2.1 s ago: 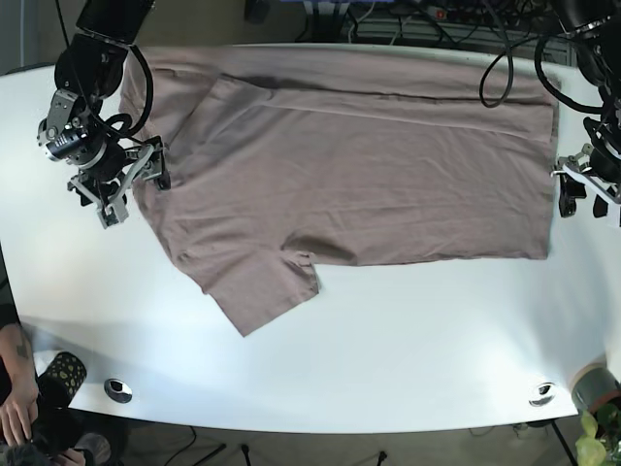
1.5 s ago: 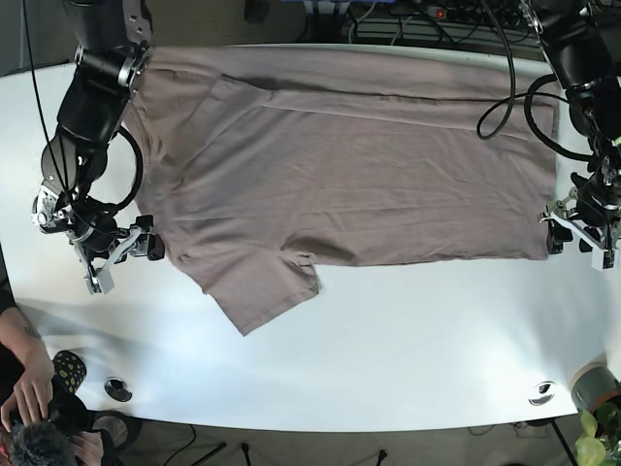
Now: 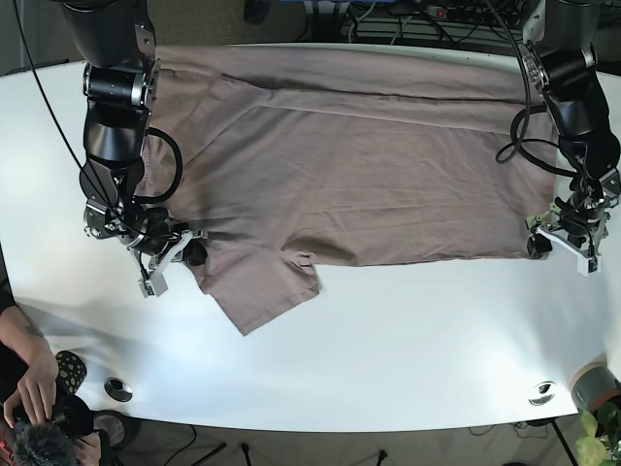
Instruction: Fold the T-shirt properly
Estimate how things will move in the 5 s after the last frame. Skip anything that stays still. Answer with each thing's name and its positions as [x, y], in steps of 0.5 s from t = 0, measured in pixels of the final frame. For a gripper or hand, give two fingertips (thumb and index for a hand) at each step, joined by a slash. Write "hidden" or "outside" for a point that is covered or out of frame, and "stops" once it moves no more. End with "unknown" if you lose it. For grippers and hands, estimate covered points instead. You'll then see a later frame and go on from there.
dusty pink T-shirt: [330, 169] [330, 169] [330, 169] [330, 170] [331, 172] [331, 171] [328, 150] [325, 133] [323, 127] stops
robot's left gripper: [572, 253]/[537, 259] [556, 257]/[520, 260] [539, 261]/[510, 263] [524, 261]/[523, 261] [527, 266]/[525, 266] [541, 271]/[540, 271] [549, 231]/[548, 231] [554, 192]/[552, 192] [548, 156]/[546, 156] [559, 145]/[526, 136] [549, 168]/[515, 157]
robot's right gripper: [199, 259]/[197, 259] [199, 259]/[197, 259] [198, 259]/[197, 259] [198, 258]/[197, 258] [186, 278]/[185, 278] [168, 263]/[166, 264] [142, 222]/[141, 223] [143, 172]/[142, 172] [144, 143]/[142, 143] [166, 122]/[126, 135] [176, 170]/[136, 180]

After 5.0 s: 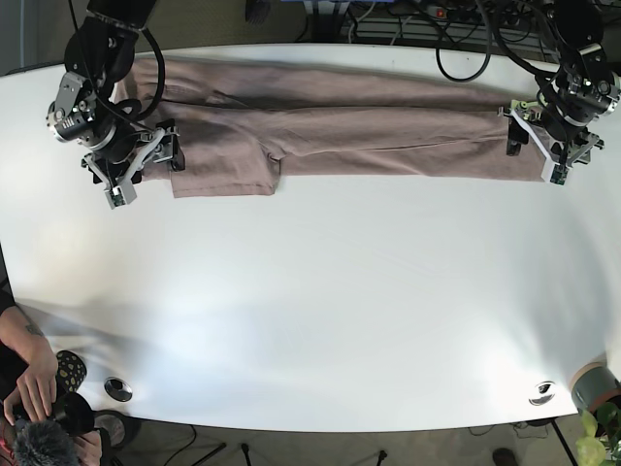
robot's left gripper: [549, 168]/[515, 157] [537, 149]/[505, 140] [537, 150]/[505, 141] [536, 150]/[504, 141] [535, 154]/[504, 146] [534, 155]/[502, 147] [545, 181]/[513, 176] [577, 165]/[540, 170] [564, 143]/[531, 151] [570, 138]/[537, 145] [533, 140]/[523, 140]
robot's right gripper: [176, 170]/[136, 180] [191, 192]/[156, 198] [196, 192]/[186, 194] [175, 199]/[175, 199] [151, 153]/[150, 153] [147, 123]/[115, 125] [195, 124]/[153, 132] [226, 120]/[189, 129] stops

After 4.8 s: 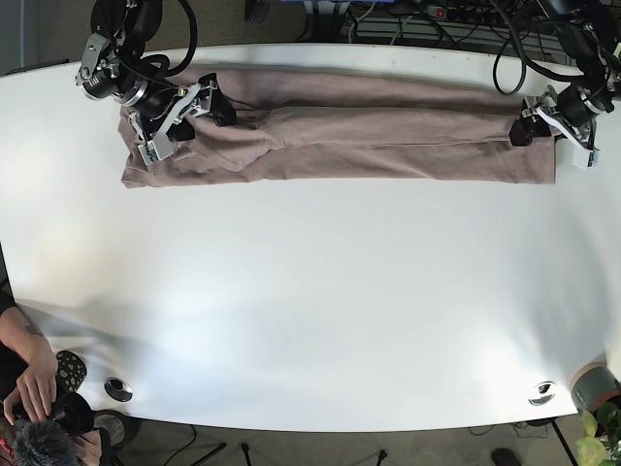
dusty pink T-shirt: [329, 128] [317, 127] [301, 126] [301, 129] stops
robot's left gripper: [541, 144]/[517, 144] [532, 157]/[525, 156] [415, 176]/[407, 170] [378, 167]/[369, 160] [427, 178]/[397, 161] [433, 163]/[406, 141] [422, 154]/[396, 130] [439, 150]/[414, 127] [426, 153]/[400, 131] [423, 146]/[421, 145] [418, 151]/[417, 150]

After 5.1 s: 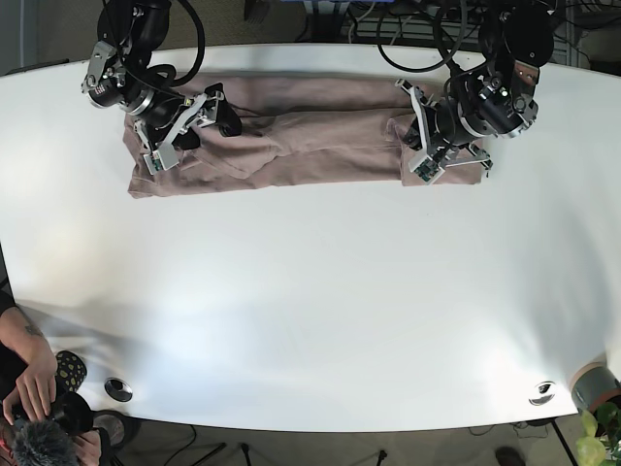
dusty pink T-shirt: [301, 132] [295, 132] [292, 132] [288, 132] stops
hand on the left: [13, 423]/[35, 421] [13, 423]/[35, 421] [12, 423]/[34, 421] [11, 423]/[32, 420] [8, 420]/[26, 422] [5, 416]/[20, 424] [2, 413]/[14, 426] [2, 414]/[13, 428] stops
hand on the right: [83, 433]/[72, 441] [83, 433]/[72, 441] [83, 432]/[71, 439] [82, 431]/[70, 438] [76, 432]/[64, 439] [70, 432]/[59, 440] [64, 433]/[53, 441] [63, 437]/[52, 444] stops
robot's left gripper: [412, 149]/[410, 148] [384, 149]/[382, 148] [351, 147]/[350, 146] [339, 144]/[338, 143] [317, 137]/[316, 135] [329, 166]/[307, 136] [408, 176]/[394, 163] [423, 143]/[413, 136] [423, 168]/[412, 158] [427, 144]/[416, 135] [425, 136]/[415, 128]
robot's right gripper: [232, 132]/[194, 141] [232, 132]/[194, 141] [236, 132]/[198, 141] [238, 133]/[200, 141] [238, 133]/[200, 141] [238, 133]/[200, 141] [237, 135]/[200, 143] [237, 135]/[200, 143] [231, 142]/[191, 153] [137, 177]/[101, 174] [143, 163]/[113, 153]

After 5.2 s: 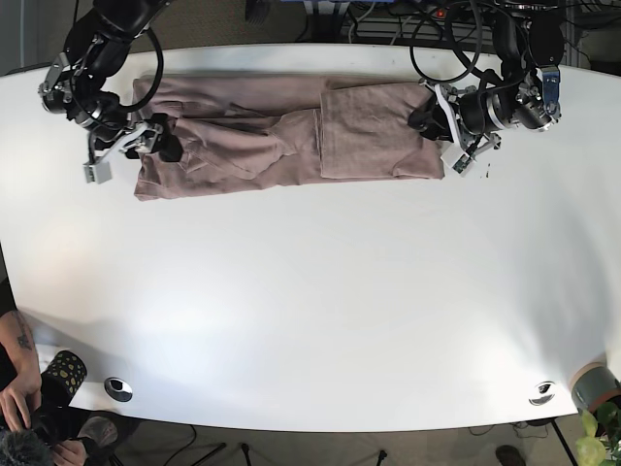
dusty pink T-shirt: [284, 133] [291, 131] [260, 151] [224, 169] [221, 177] [238, 176] [247, 175] [253, 176] stops
hand on the right: [62, 442]/[51, 449] [62, 442]/[51, 449] [62, 442]/[51, 449] [62, 442]/[51, 449] [55, 442]/[44, 449] [42, 443]/[30, 449] [25, 435]/[15, 443] [13, 426]/[5, 435] [7, 426]/[1, 436] [5, 431]/[1, 441] [3, 436]/[0, 446]
robot's left gripper: [426, 136]/[416, 129] [426, 139]/[415, 132] [397, 160]/[387, 153] [310, 173]/[301, 166] [294, 179]/[285, 171] [294, 180]/[284, 173] [294, 181]/[284, 173] [317, 207]/[307, 200] [377, 207]/[367, 199] [381, 186]/[372, 177] [340, 179]/[331, 171]
robot's right gripper: [175, 155]/[143, 150] [198, 147]/[182, 146] [160, 162]/[156, 162] [146, 198]/[142, 198] [202, 196]/[197, 198] [235, 193]/[223, 198] [270, 197]/[247, 207] [252, 190]/[219, 208] [282, 145]/[245, 171] [269, 150]/[239, 169] [280, 167]/[276, 169]

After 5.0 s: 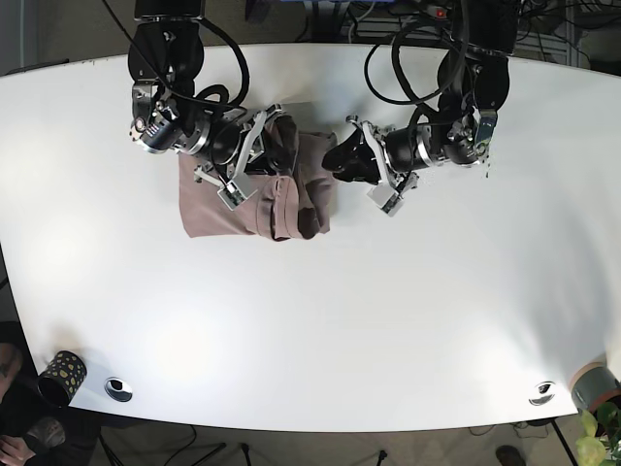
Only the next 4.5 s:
dusty pink T-shirt: [255, 178] [248, 179] [243, 176] [243, 176] [243, 176] [244, 176] [253, 182] [255, 183] [277, 180] [334, 178]
robot's left gripper: [340, 179]/[331, 171] [328, 185]/[319, 178] [329, 186]/[320, 178] [394, 219]/[384, 211] [351, 215]/[342, 204] [288, 176]/[280, 164] [325, 192]/[317, 182] [356, 232]/[346, 221] [353, 225]/[343, 214] [371, 240]/[344, 219]
robot's right gripper: [280, 167]/[276, 169] [300, 173]/[296, 177] [323, 159]/[296, 179] [320, 172]/[284, 202] [208, 228]/[193, 233] [191, 217]/[178, 219] [177, 219]/[164, 221] [161, 221]/[148, 224] [185, 181]/[172, 187] [288, 134]/[276, 145]

